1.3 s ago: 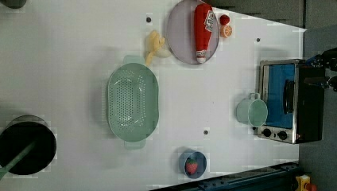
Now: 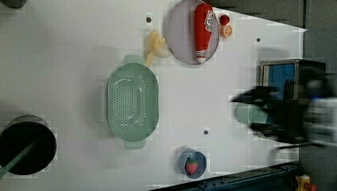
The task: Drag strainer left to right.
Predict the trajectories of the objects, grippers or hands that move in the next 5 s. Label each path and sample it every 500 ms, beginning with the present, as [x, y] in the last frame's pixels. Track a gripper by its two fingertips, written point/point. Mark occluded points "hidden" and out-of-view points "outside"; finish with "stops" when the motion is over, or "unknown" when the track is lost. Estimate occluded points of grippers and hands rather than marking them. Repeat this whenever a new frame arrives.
green oval strainer: [133, 102] [133, 102] [133, 102] [135, 104] [141, 107] [151, 102] [168, 100] [185, 98] [205, 99] [225, 101] [230, 102]
black robot gripper: [230, 101]/[249, 126] [183, 101]/[196, 126] [140, 100]/[147, 126] [138, 97]/[143, 122] [144, 96]/[148, 121] [154, 89]/[156, 113] [170, 87]/[171, 111] [186, 87]/[186, 110] [204, 88]/[204, 110] [223, 90]/[223, 111] [230, 93]/[230, 113]

